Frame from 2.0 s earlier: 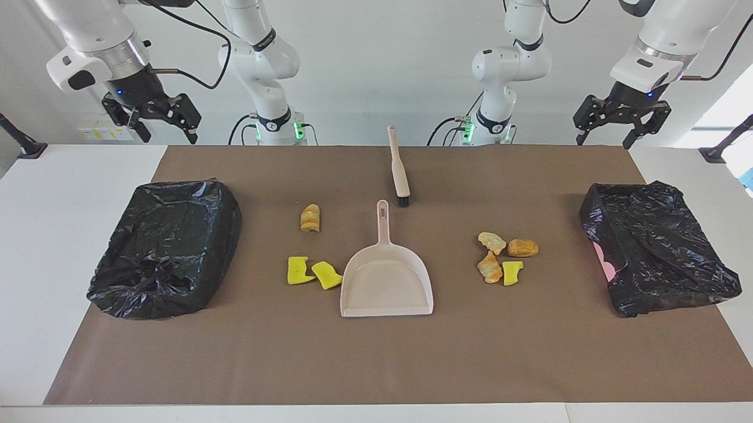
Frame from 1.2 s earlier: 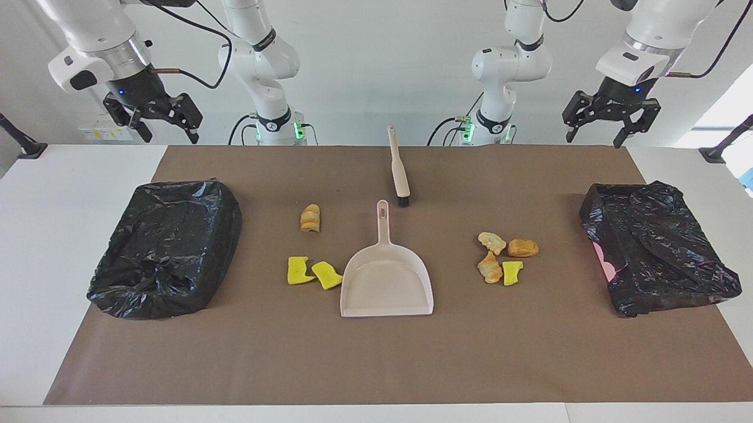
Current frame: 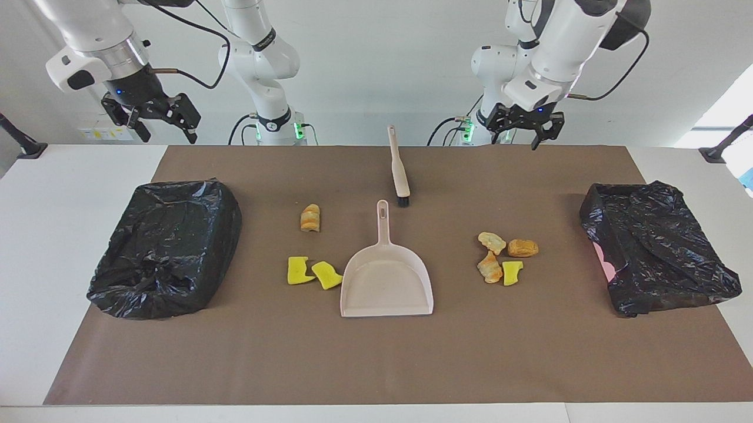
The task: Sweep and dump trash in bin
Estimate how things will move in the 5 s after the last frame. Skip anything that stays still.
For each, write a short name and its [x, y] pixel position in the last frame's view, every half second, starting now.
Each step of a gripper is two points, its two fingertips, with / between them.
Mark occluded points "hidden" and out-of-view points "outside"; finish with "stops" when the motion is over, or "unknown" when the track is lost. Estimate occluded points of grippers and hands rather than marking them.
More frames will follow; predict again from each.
pink dustpan: [386, 273] [386, 273] [386, 273] [386, 273] [386, 273] [386, 273] [386, 273] [386, 273] [386, 273] [404, 270] [409, 262]
hand brush with black bristles: [399, 169] [399, 169] [399, 169] [399, 169] [399, 169] [397, 170] [407, 170] [429, 170] [470, 178] [536, 205] [578, 233]
robot's left gripper: [495, 142]/[532, 147] [434, 140]/[467, 143] [396, 144]/[425, 146] [383, 147]/[410, 149] [381, 147]/[408, 149] [387, 151]/[401, 152] [397, 151]/[404, 151] [421, 144]/[429, 144] [461, 149]/[469, 149] [519, 176]/[528, 175] [574, 208]/[584, 207]
robot's right gripper: [149, 139]/[193, 141] [172, 142]/[216, 142] [226, 185]/[269, 182] [295, 238]/[333, 235] [326, 229]/[362, 227] [340, 224]/[375, 223] [364, 229]/[396, 228] [363, 231]/[394, 230] [373, 228]/[390, 228] [383, 224]/[393, 222] [368, 228]/[376, 222]

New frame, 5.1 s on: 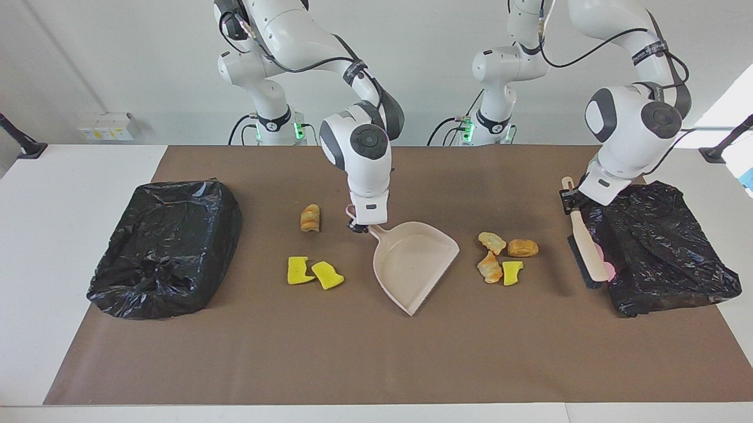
pink dustpan: [409, 261] [406, 252] [403, 249] [401, 248] [398, 251] [397, 251] [388, 239] [322, 235] [238, 235] [193, 232] [159, 227]
hand brush with black bristles: [585, 239] [542, 242] [499, 244] [448, 232] [450, 216] [468, 196] [456, 176] [436, 174] [416, 178] [408, 178] [403, 177]
pale bread piece: [492, 242] [478, 238] [453, 232] [422, 227] [410, 230] [407, 229] [399, 217] [337, 212] [255, 212] [215, 208] [186, 204]
golden oval bread roll: [522, 248] [505, 246] [474, 244] [425, 241] [408, 244] [405, 244] [397, 232] [332, 228] [248, 227] [206, 224] [176, 221]
triangular croissant piece: [489, 268] [479, 267] [460, 265] [412, 260] [394, 262] [391, 262] [383, 252] [316, 249] [229, 250] [185, 248] [155, 243]
yellow-green sponge piece: [512, 273] [501, 273] [481, 274] [433, 261] [417, 260] [414, 260] [408, 247] [342, 244] [256, 245] [213, 243] [183, 240]
robot's left gripper: [568, 213]/[578, 212] [537, 214]/[545, 214] [494, 217]/[503, 218] [446, 206]/[454, 208] [437, 192]/[445, 194] [460, 157]/[468, 157] [436, 138]/[444, 138] [409, 145]/[416, 145] [399, 157]/[407, 156] [395, 158]/[411, 157] [405, 176]/[432, 173]
robot's right gripper: [365, 230]/[372, 223] [358, 231]/[361, 222] [358, 232]/[360, 223] [357, 233]/[360, 224] [354, 236]/[357, 227] [351, 234]/[354, 225] [323, 220]/[325, 211] [268, 232]/[272, 221] [183, 230]/[189, 220] [113, 217]/[119, 206] [72, 211]/[78, 200]

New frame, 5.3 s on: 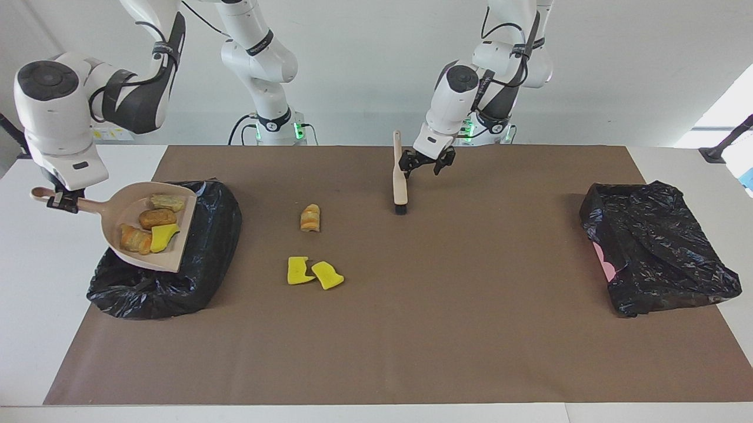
pink dustpan: [138, 223] [120, 209] [122, 203] [123, 198] [109, 188] [190, 204] [257, 233] [295, 254] [340, 269] [397, 274] [412, 284]
pale bread piece: [167, 202] [159, 193] [161, 189] [163, 185] [186, 211] hidden [188, 213] stops
golden oval bread roll: [156, 219] [148, 210] [174, 213] [201, 215] [201, 217] hidden [201, 217] stops
triangular croissant piece: [135, 240] [162, 241] [165, 252] [168, 263] stops
yellow-green sponge piece: [164, 237] [185, 247] [185, 251] [185, 255] [191, 254] stops
robot's left gripper: [435, 189]/[463, 185] [494, 201]/[523, 199] [532, 188]/[565, 186] [563, 154]/[601, 152] [579, 149]/[619, 147] [577, 154]/[618, 153] [566, 159]/[609, 160] [577, 158]/[621, 158] [585, 159]/[628, 157] stops
robot's right gripper: [69, 206]/[75, 196] [51, 187]/[58, 176] [60, 178]/[67, 168] [50, 161]/[57, 151] [50, 159]/[58, 150] [121, 183]/[128, 175] [203, 208]/[210, 200] [266, 223]/[276, 217] [332, 223]/[343, 220] [393, 228]/[404, 227] [397, 234]/[419, 233]

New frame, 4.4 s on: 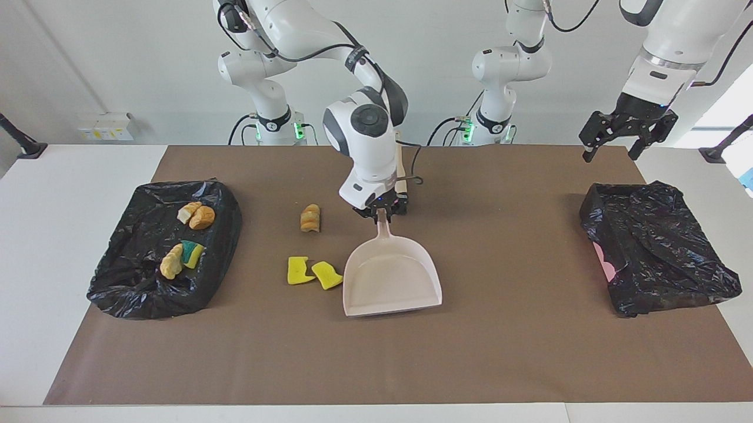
pink dustpan: [392, 270] [411, 284] [412, 284] [412, 284] [412, 284] [412, 284] [412, 284] [414, 284] [421, 285] [432, 287] [459, 264]
hand brush with black bristles: [400, 176] hidden hidden [400, 176] [400, 176] [400, 176] [399, 176] [394, 176] [372, 180] [335, 198] [301, 205]
robot's left gripper: [590, 159]/[633, 156] [588, 157]/[630, 154] [587, 157]/[629, 155] [566, 181]/[608, 182] [460, 218]/[498, 217] [406, 240]/[438, 239] [400, 233]/[432, 233] [400, 234]/[429, 233] [409, 235]/[420, 235] [443, 232]/[454, 235] [499, 213]/[509, 221]
robot's right gripper: [382, 223]/[393, 222] [399, 237]/[415, 236] [390, 206]/[422, 204] [383, 166]/[413, 165] [381, 163]/[409, 162] [384, 165]/[412, 165] [389, 157]/[409, 157] [389, 153]/[397, 154] [373, 150]/[381, 151] [340, 169]/[348, 171] [302, 176]/[310, 179]

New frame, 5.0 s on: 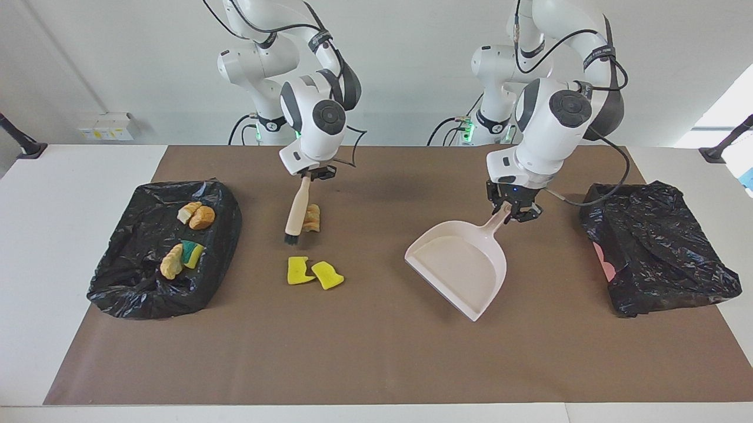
pink dustpan: [460, 263] [441, 249] [427, 239] [429, 239] [429, 240] [429, 240] [428, 244] [426, 247] stops
hand brush with black bristles: [299, 206] [316, 208] [339, 210] [377, 212] [388, 216] [356, 233] [304, 257] [274, 273] [328, 257] [379, 238] [390, 232]
ridged bread piece: [311, 219] [329, 218] [353, 217] [381, 217] hidden [393, 234] [384, 241] [384, 243] [384, 243] [406, 233] [425, 237]
yellow-green sponge piece: [299, 270] [299, 270] [299, 270] [299, 270] [299, 270] [299, 270] [292, 271] [284, 271] [336, 254] [389, 239] [407, 231]
yellow sponge piece: [327, 275] [327, 275] [327, 275] [327, 275] [327, 275] [327, 275] [327, 275] [327, 275] [357, 270] [404, 254] [418, 255]
robot's left gripper: [500, 212]/[509, 220] [482, 205]/[488, 214] [471, 208]/[477, 217] [472, 210]/[478, 219] [473, 210]/[479, 219] [473, 211]/[479, 219] [471, 211]/[478, 219] [467, 213]/[474, 220] stops
robot's right gripper: [301, 177]/[309, 179] [299, 181]/[307, 183] [331, 183]/[339, 183] [372, 188]/[379, 186] [394, 190]/[402, 188] [350, 200]/[359, 200] [292, 225]/[301, 225] [266, 238]/[276, 237] [313, 226]/[321, 224] [363, 212]/[370, 208] [380, 202]/[388, 199]

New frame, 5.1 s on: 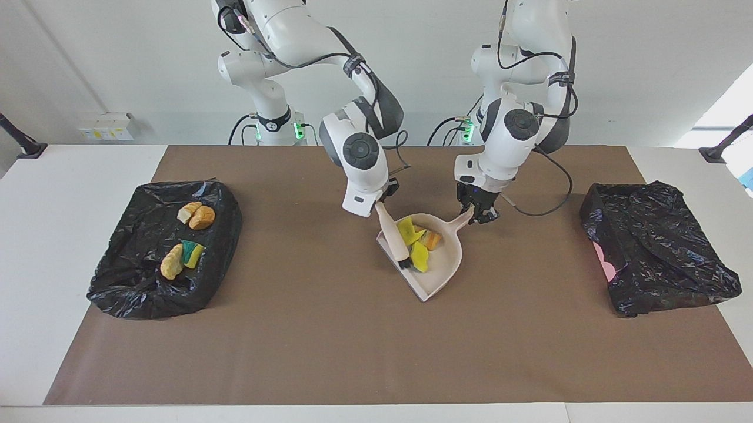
pink dustpan: [424, 250] [434, 261] [478, 268] [524, 267] [661, 235] [701, 228] [710, 214] [713, 205] [704, 206] [684, 224] [651, 249]
hand brush with black bristles: [391, 231] [351, 225] [364, 201] [374, 194] [407, 184] stops
ridged bread piece: [428, 239] [434, 245] [474, 251] [515, 248] [647, 220] [686, 214] [668, 212] [648, 208] [624, 205] [616, 204] [616, 204]
yellow-green sponge piece: [409, 230] [409, 246] [448, 258] [491, 260] [621, 230] [659, 225] [646, 230] [641, 232] [640, 233] hidden hidden
yellow sponge piece: [419, 256] [423, 268] [472, 278] [521, 277] [657, 245] [697, 238] [679, 244] [673, 241] [672, 243] hidden hidden
robot's left gripper: [464, 216]/[471, 223] [471, 220]/[479, 227] [508, 216]/[519, 223] [596, 199]/[609, 204] [678, 176]/[693, 180] [745, 165]/outside outside outside outside [716, 168]/[734, 174] [618, 194]/[635, 198]
robot's right gripper: [371, 204]/[379, 201] [335, 193]/[344, 190] [352, 170]/[361, 168] [384, 162]/[392, 161] [399, 159]/[407, 159] [399, 159]/[407, 159] [390, 155]/[418, 155] [366, 167]/[398, 163] [322, 179]/[357, 171] [247, 191]/[286, 179] [196, 190]/[239, 184]

